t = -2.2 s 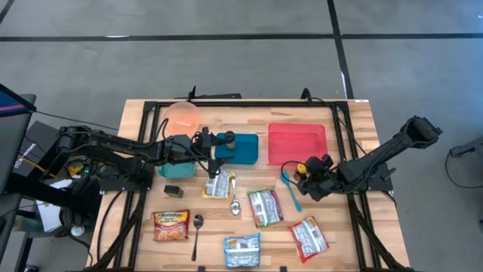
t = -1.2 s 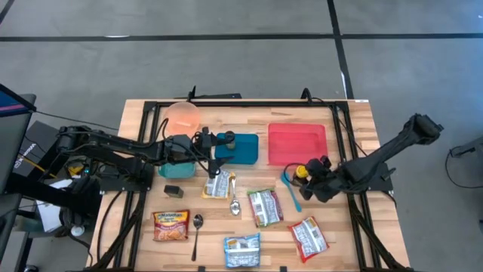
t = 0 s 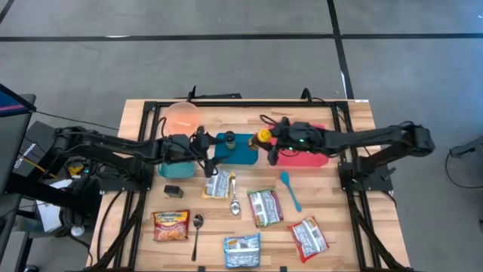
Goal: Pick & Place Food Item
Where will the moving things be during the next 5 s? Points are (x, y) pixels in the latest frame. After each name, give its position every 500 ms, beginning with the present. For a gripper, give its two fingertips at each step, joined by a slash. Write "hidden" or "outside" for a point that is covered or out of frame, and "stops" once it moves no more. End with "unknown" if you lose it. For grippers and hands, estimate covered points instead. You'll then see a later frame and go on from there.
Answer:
yellow-capped spice bottle: (260, 139) (244, 141) stops
robot's left gripper: (226, 142)/(230, 156) (223, 144)/(227, 158) (221, 148)/(225, 161) (221, 148)/(225, 161) (221, 147)/(225, 161) (221, 147)/(225, 161) (221, 147)/(225, 161) (212, 152)/(217, 164) (196, 168)/(198, 181) (185, 179)/(185, 193) (173, 180)/(174, 193)
robot's right gripper: (255, 142)/(259, 134) (240, 143)/(244, 136) (241, 143)/(245, 135) (241, 143)/(246, 136) (242, 144)/(247, 136) (242, 145)/(248, 135) (246, 141)/(251, 131) (256, 141)/(262, 129) (266, 147)/(272, 135) stops

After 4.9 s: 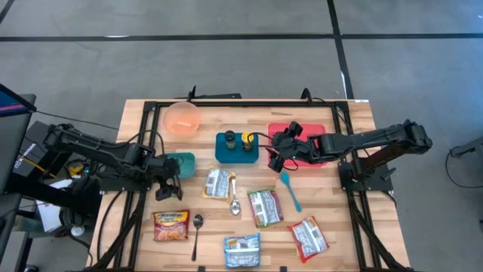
dark rectangular spice tin: (174, 191) (174, 191) (174, 191) (174, 191) (175, 192) (180, 192) (188, 193) (202, 178) (216, 162) (228, 150) (232, 151)
robot's left gripper: (173, 179)/(174, 192) (172, 184)/(173, 198) (173, 184)/(174, 198) (173, 185)/(173, 198) (173, 188)/(173, 195) (179, 191)/(179, 197) (186, 191)/(186, 197) (200, 184)/(200, 190) (220, 159)/(221, 166) (222, 147)/(223, 153) (228, 148)/(229, 154)
robot's right gripper: (266, 148)/(273, 136) (267, 147)/(274, 136) (268, 148)/(275, 136) (268, 148)/(275, 136) (268, 148)/(275, 136) (268, 148)/(275, 136) (268, 148)/(275, 136) (268, 148)/(275, 136) (269, 145)/(276, 134) (271, 134)/(280, 124) (272, 133)/(280, 122)

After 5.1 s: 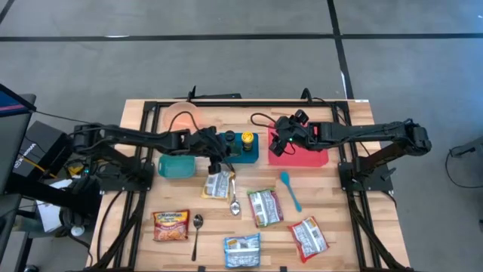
robot's left gripper: (229, 149)/(229, 155) (233, 145)/(233, 151) (232, 146)/(232, 151) (226, 148)/(227, 153) (226, 148)/(227, 154) (226, 144)/(227, 155) (224, 138)/(226, 149) (221, 164)/(220, 174) (221, 168)/(220, 176) stops
robot's right gripper: (272, 133)/(280, 123) (271, 133)/(280, 122) (271, 133)/(280, 123) (270, 133)/(279, 123) (270, 133)/(279, 123) (270, 134)/(278, 124) (275, 137)/(283, 127) (287, 159)/(295, 149) (294, 181)/(304, 173) (294, 185)/(305, 177) (289, 188)/(298, 180)

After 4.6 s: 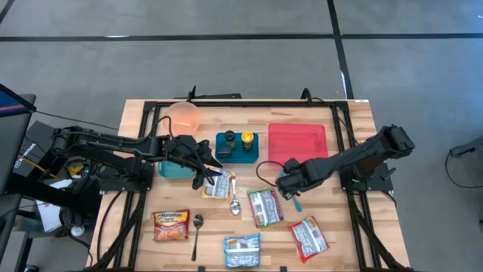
robot's right gripper: (290, 184)/(300, 176) (290, 189)/(299, 181) (290, 201)/(299, 193) (291, 199)/(300, 193) (290, 198)/(297, 194) (293, 197)/(297, 195) (301, 195)/(305, 192) (302, 195)/(305, 192) (302, 195)/(304, 193) (302, 197)/(303, 196) (298, 199)/(301, 196)

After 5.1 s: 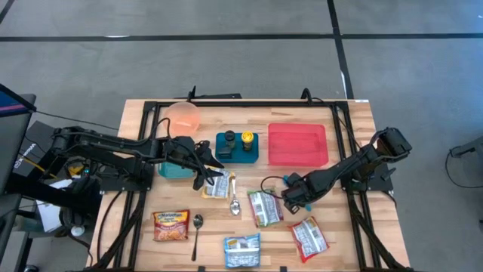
robot's right gripper: (298, 199)/(301, 196) (299, 201)/(302, 198) (300, 199)/(301, 199) (300, 196)/(300, 196) (304, 190)/(304, 190) (303, 187)/(303, 187) (293, 189)/(293, 189) (300, 183)/(300, 183) (301, 188)/(301, 188) (296, 189)/(300, 183) (296, 187)/(299, 182)

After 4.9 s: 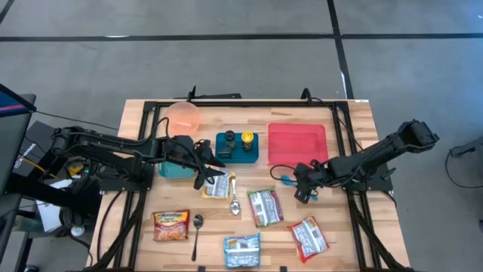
blue plastic spoon: (298, 188) (298, 187) (298, 187) (298, 187) (297, 187) (296, 188) (290, 188) (282, 179) (275, 163) (270, 154) (266, 147)
robot's left gripper: (226, 167)/(225, 173) (226, 167)/(225, 173) (226, 167)/(225, 173) (226, 167)/(225, 173) (226, 167)/(225, 173) (226, 167)/(225, 173) (226, 167)/(225, 173) (230, 163)/(229, 170) (238, 148)/(239, 152) (236, 140)/(237, 142) (235, 137)/(237, 139)
robot's right gripper: (296, 187)/(299, 181) (295, 190)/(298, 185) (298, 189)/(300, 185) (297, 189)/(298, 185) (297, 188)/(298, 186) (295, 189)/(295, 188) (290, 188)/(290, 188) (281, 175)/(281, 174) (274, 158)/(275, 157) (269, 147)/(269, 147) (266, 140)/(267, 140)

